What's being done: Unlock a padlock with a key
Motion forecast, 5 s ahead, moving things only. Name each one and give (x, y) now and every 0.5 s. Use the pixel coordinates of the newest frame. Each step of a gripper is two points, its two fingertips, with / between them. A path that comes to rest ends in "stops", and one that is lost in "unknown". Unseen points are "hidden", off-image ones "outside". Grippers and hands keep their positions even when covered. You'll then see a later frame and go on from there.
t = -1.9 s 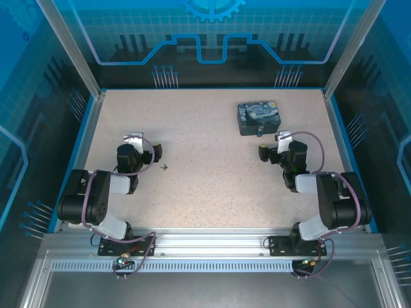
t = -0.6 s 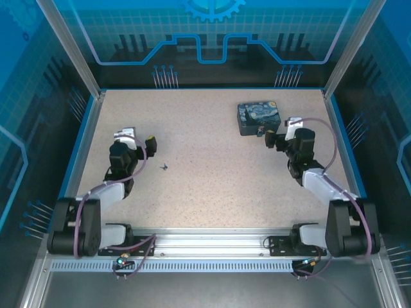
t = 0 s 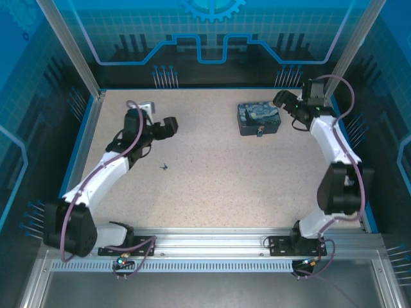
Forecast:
Starry Night tin box: (259, 118) (259, 118) (244, 127) (227, 140) (216, 150) stops
small metal padlock: (259, 133) (259, 133) (248, 141) (232, 155) (220, 165) (219, 166) (218, 167) (218, 167) (218, 167) hidden hidden
robot's left gripper: (149, 124)/(171, 120) (179, 129)/(199, 127) (186, 123)/(206, 120) (181, 141)/(201, 137) (175, 147)/(194, 139) (190, 140)/(208, 132) (196, 137)/(214, 129) (175, 136)/(191, 124) (155, 163)/(170, 148) (159, 155)/(174, 152) (160, 158)/(172, 157)
robot's right gripper: (280, 99)/(297, 111) (276, 99)/(287, 109) (256, 100)/(264, 106) (227, 133)/(239, 138) (230, 141)/(243, 148) (227, 140)/(239, 147) (229, 147)/(242, 154) (248, 138)/(266, 147) (230, 166)/(247, 174) (216, 173)/(231, 177) (217, 172)/(233, 176)

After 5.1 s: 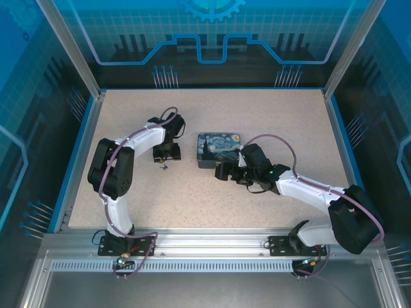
small keys on a ring: (164, 167) (164, 167) (164, 167) (164, 167) (164, 167) (164, 167) (166, 167) (167, 168) (167, 170) (170, 171) (173, 171)
robot's left gripper: (159, 158)/(172, 158) (159, 163)/(171, 163) (161, 166)/(170, 166) (159, 165)/(170, 166) (159, 162)/(171, 162) (160, 163)/(171, 164) (163, 163)/(171, 164) (165, 164)/(169, 164) (165, 165)/(165, 165) (166, 159)/(167, 159) (167, 160)/(174, 158)

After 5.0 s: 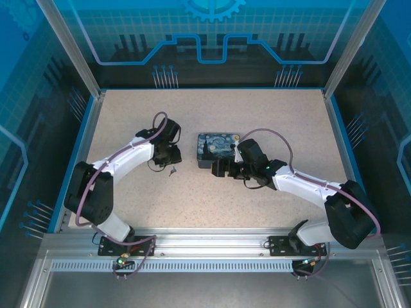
small keys on a ring: (173, 171) (173, 171) (173, 171) (173, 171) hidden hidden (195, 161) (201, 158) (206, 158) (214, 159) (220, 160)
robot's left gripper: (167, 160)/(174, 159) (165, 170)/(173, 170) (167, 168)/(175, 169) (172, 168)/(172, 168) (175, 163)/(176, 163) (190, 164)/(190, 164) (194, 161)/(194, 161) (200, 159)/(200, 159) (205, 156)/(205, 156) (214, 157)/(214, 157) (219, 161)/(219, 161)
robot's right gripper: (214, 168)/(230, 170) (213, 168)/(230, 171) (214, 168)/(230, 171) (214, 169)/(230, 171) (213, 169)/(229, 172) (210, 168)/(223, 172) (206, 152)/(212, 156) (216, 152)/(221, 156) (222, 149)/(227, 152) (221, 153)/(227, 151) (220, 155)/(226, 152)

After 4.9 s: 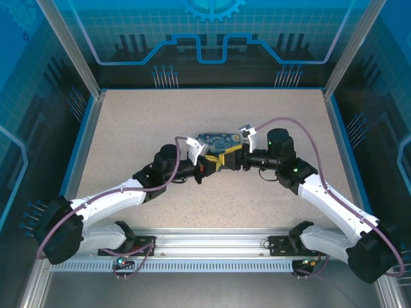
small keys on a ring: (220, 160) (222, 159) (224, 158) (227, 157) (223, 153) (219, 150) (217, 146) (217, 143) (216, 139) (216, 134) (218, 131)
robot's left gripper: (219, 159)/(219, 159) (220, 161)/(220, 161) (220, 161)/(220, 161) (207, 149)/(219, 158) (198, 138)/(214, 148) (212, 140)/(217, 144) (217, 143)/(220, 145) (220, 144)/(220, 144) (220, 139)/(220, 139) (214, 132)/(214, 132) (218, 129)/(218, 129)
robot's right gripper: (221, 155)/(227, 151) (219, 156)/(225, 153) (221, 156)/(221, 156) (228, 149)/(228, 149) (224, 144)/(224, 144) (220, 138)/(220, 138) (218, 138)/(218, 138) (218, 139)/(218, 139) (224, 131)/(229, 132) (226, 135)/(229, 136) (223, 134)/(226, 135)

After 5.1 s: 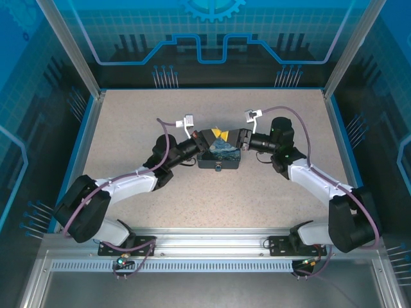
small keys on a ring: (219, 131) (218, 130) (218, 130) (217, 132) (218, 138) (218, 141) (219, 140) (218, 138) (217, 135) stops

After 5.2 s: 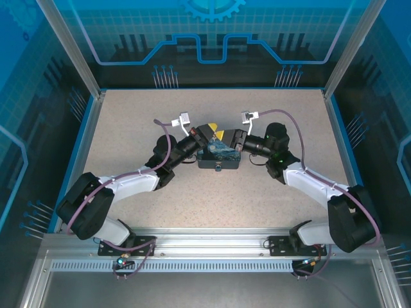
small keys on a ring: (215, 134) (214, 134) (214, 136) (215, 146) (211, 153) (210, 147) (211, 135) (210, 130) (210, 127) (208, 130) (205, 133)
robot's left gripper: (214, 123)/(214, 123) (213, 122)/(213, 122) (206, 125)/(210, 121) (205, 131)/(213, 130) (208, 145)/(215, 145) (201, 147)/(209, 145) (196, 145)/(199, 135) (204, 139)/(203, 128) (204, 137)/(202, 126) (206, 132)/(203, 123) (206, 129)/(203, 122)
robot's right gripper: (217, 132)/(219, 133) (214, 132)/(214, 132) (221, 135)/(221, 135) (219, 148)/(219, 148) (213, 159)/(213, 159) (213, 151)/(213, 151) (214, 132)/(214, 132) (213, 127)/(213, 127) (211, 126)/(211, 126) (208, 128)/(208, 128) (209, 131)/(209, 131)

